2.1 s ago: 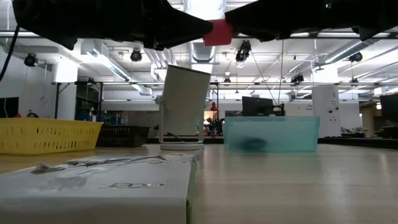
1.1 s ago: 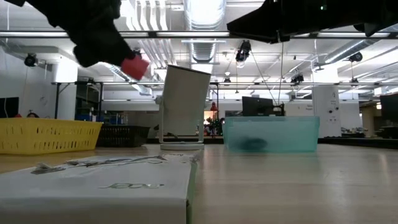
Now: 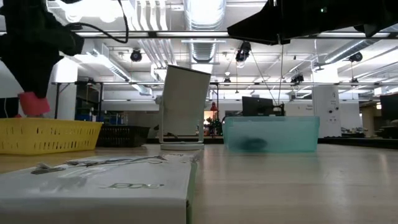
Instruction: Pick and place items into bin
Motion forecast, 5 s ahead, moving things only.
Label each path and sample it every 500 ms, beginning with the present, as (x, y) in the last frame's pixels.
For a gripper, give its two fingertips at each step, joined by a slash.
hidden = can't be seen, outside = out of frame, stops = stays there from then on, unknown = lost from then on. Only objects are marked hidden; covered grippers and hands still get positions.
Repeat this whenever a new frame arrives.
red block: (34, 103) (29, 111) (33, 136) (34, 142) stops
robot's left gripper: (36, 91)/(42, 90) (32, 98)/(36, 100) (35, 97)/(36, 99) (46, 79)/(31, 67) (0, 112)/outside outside outside outside outside outside (12, 104)/(12, 104)
robot's right gripper: (226, 33)/(228, 36) (226, 34)/(228, 37) (226, 35)/(228, 37) (227, 36)/(229, 39) (227, 38)/(229, 40) (228, 41)/(229, 42) stops

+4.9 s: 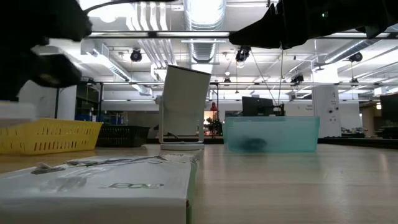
white box with adapter picture: (5, 114) (57, 118) (132, 88) (129, 70) (125, 56) (117, 57) (110, 68) (115, 74) (118, 88) (118, 97) (117, 104)
robot's left gripper: outside (90, 87)/(90, 87) (128, 63)/(128, 63) (134, 44)/(134, 44) (115, 37)/(115, 37) (107, 38)/(107, 38) (103, 55)/(103, 55) (112, 58)/(112, 58) (122, 73)/(122, 73) (122, 92)/(122, 92) (127, 95)/(127, 95)

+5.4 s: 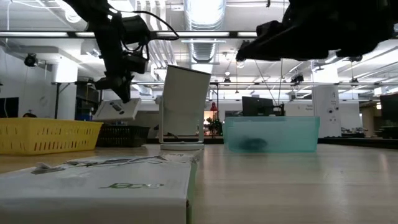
white box with adapter picture: (117, 110) (118, 117) (120, 122) (121, 123) (122, 124) (121, 131) (120, 135) stops
robot's left gripper: (126, 98)/(126, 98) (127, 104)/(127, 104) (126, 114)/(126, 114) (127, 113)/(127, 113) (127, 114)/(127, 114) (128, 114)/(127, 116) (130, 108)/(126, 112) (132, 100)/(128, 104) (125, 98)/(118, 101) (122, 103)/(122, 103) (121, 115)/(121, 115)
robot's right gripper: (252, 52)/(238, 55) (268, 59)/(248, 61) (274, 63)/(252, 64) (274, 63)/(252, 64) (274, 63)/(252, 64) (275, 64)/(253, 65) stops

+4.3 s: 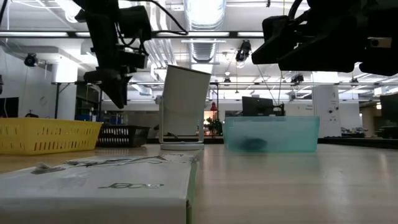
white Acer box: (99, 190) (99, 190) (99, 190) (99, 190) (99, 190) (99, 190) (99, 190) (99, 190) (99, 190) (105, 190) (124, 155)
robot's left gripper: (122, 100)/(119, 102) (121, 110)/(121, 110) (120, 122)/(120, 122) (115, 127)/(115, 127) (126, 95)/(126, 95) (114, 72)/(114, 72) (104, 104)/(87, 107) (64, 89)/(14, 92) (47, 130)/outside (59, 178)/(17, 188) (59, 153)/(58, 153)

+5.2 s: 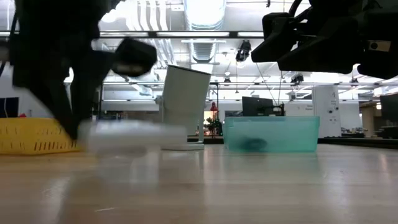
white Acer box: (132, 137) (128, 125) (123, 114) (119, 108) (119, 123) (118, 131) stops
robot's left gripper: (72, 126)/(72, 126) (89, 83)/(89, 83) (103, 88)/(103, 88) (116, 103)/(116, 103) (114, 119)/(114, 119) (111, 123)/(111, 124) (124, 113)/(120, 114) (139, 72)/(138, 71) (120, 54)/(120, 54) (99, 54)/(99, 54) (92, 54)/(92, 54)
robot's right gripper: (274, 67)/(251, 61) (274, 67)/(251, 61) (274, 67)/(251, 61) (275, 67)/(251, 61) (275, 68)/(252, 63) (275, 68)/(252, 63) (275, 67)/(252, 63) (275, 68)/(252, 63) (276, 69)/(253, 64) (273, 69)/(252, 65) (266, 83)/(250, 80)

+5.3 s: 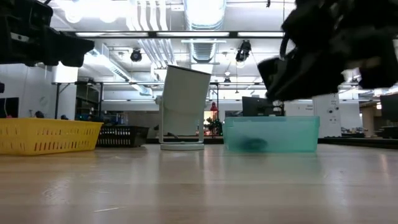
robot's left gripper: (92, 51)/(92, 51) (91, 57)/(91, 57) (91, 58)/(91, 58) stops
robot's right gripper: (274, 98)/(266, 98) (277, 105)/(277, 105) (305, 71)/(305, 71) (311, 64)/(311, 64) (317, 59)/(317, 59) stops

